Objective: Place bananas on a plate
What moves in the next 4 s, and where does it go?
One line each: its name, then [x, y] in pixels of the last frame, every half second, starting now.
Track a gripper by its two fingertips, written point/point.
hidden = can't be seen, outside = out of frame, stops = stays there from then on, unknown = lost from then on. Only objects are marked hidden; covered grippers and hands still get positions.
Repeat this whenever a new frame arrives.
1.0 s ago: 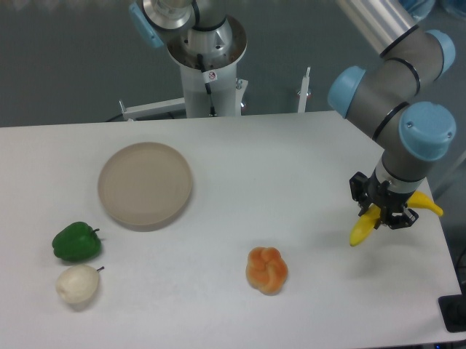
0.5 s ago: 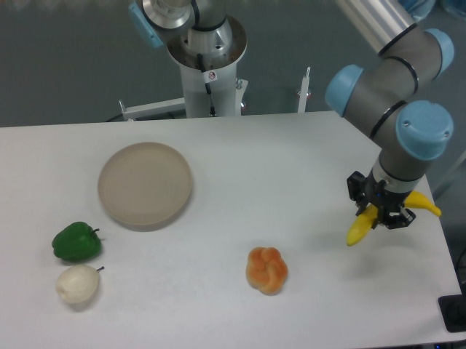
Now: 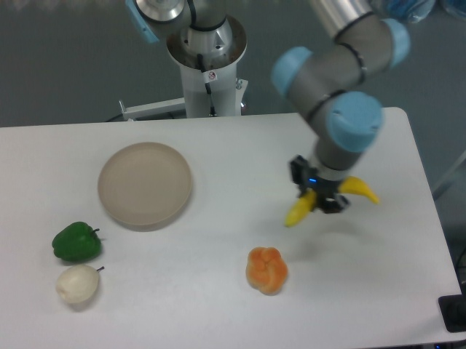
yellow banana: [328, 192] [232, 179] [175, 171] [154, 173] stops
gripper: [314, 202]/[310, 199] [218, 190]/[215, 186] [150, 178]/[147, 173] [146, 179]/[139, 167] [148, 194]/[130, 164] [215, 214]/[191, 185] [334, 218]/[306, 188] [382, 237]/[353, 207] [386, 238]/[357, 208]

